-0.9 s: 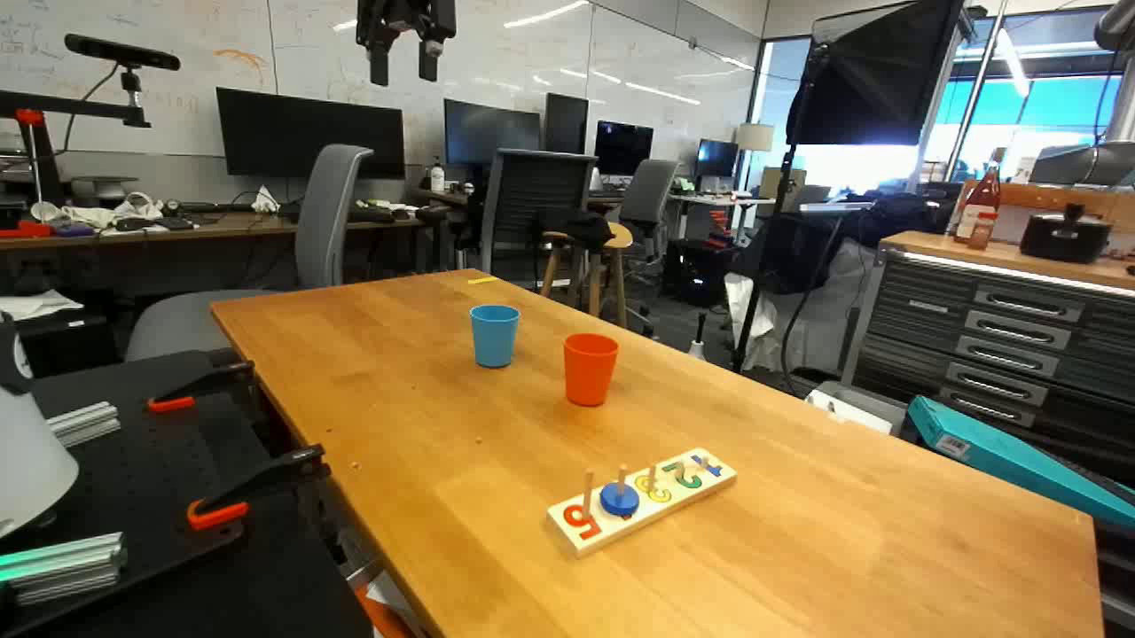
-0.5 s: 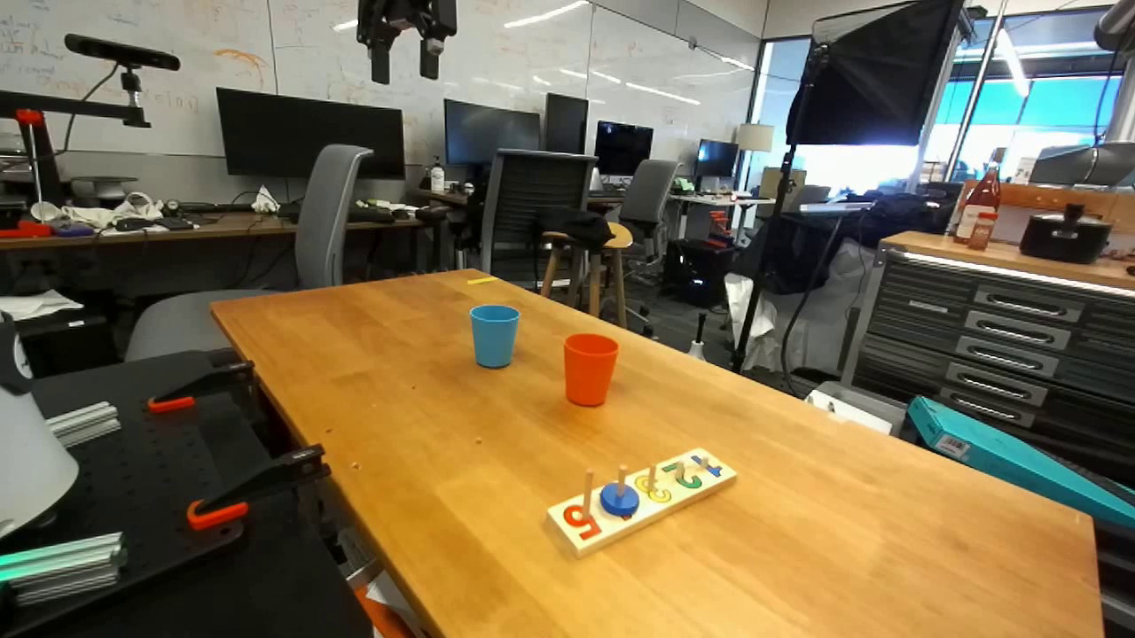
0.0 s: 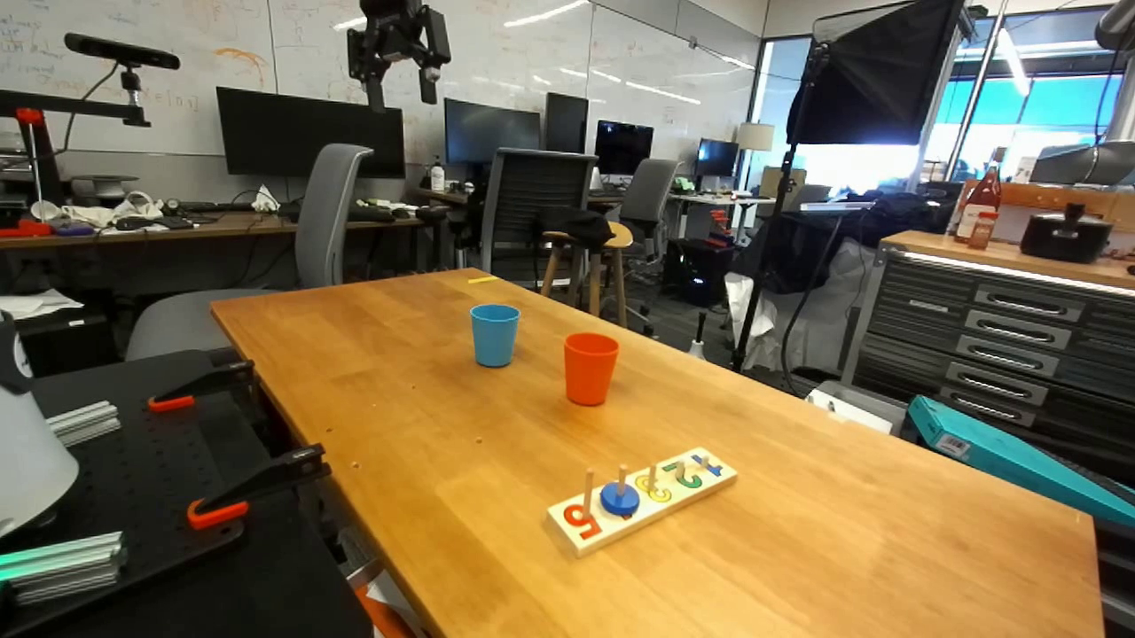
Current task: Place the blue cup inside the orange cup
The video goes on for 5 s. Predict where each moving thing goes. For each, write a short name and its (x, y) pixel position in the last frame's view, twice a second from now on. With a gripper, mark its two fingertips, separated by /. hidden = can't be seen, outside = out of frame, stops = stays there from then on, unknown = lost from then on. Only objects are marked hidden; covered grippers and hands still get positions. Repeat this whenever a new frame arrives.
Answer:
blue plastic cup: (495, 335) (495, 335) (495, 335) (495, 335) (495, 335) (495, 335) (492, 332) (504, 320) (538, 285) (554, 282) (567, 283)
gripper: (430, 103)/(382, 113) (438, 180)/(389, 194) (463, 245)/(414, 254) (476, 287)/(428, 292) (478, 314)/(433, 315) (489, 316)/(454, 317) (480, 332)/(470, 332) (491, 322)/(488, 322) (524, 288)/(521, 288) (557, 274)/(554, 274) (563, 283)/(560, 284)

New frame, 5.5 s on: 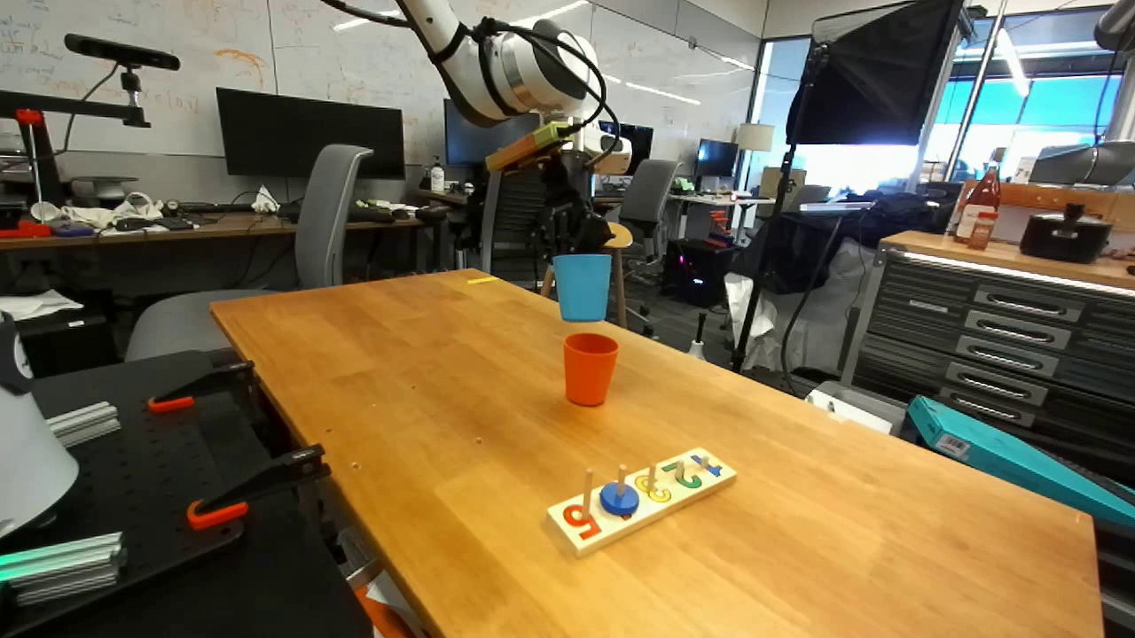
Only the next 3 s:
blue plastic cup: (582, 285) (584, 311) (587, 337) (589, 354) stops
gripper: (568, 292)/(566, 292) (570, 300)/(568, 300) (574, 304)/(566, 305) (576, 295)/(543, 300) (500, 261)/(456, 258) (466, 220)/(420, 221) (499, 207)/(457, 214)

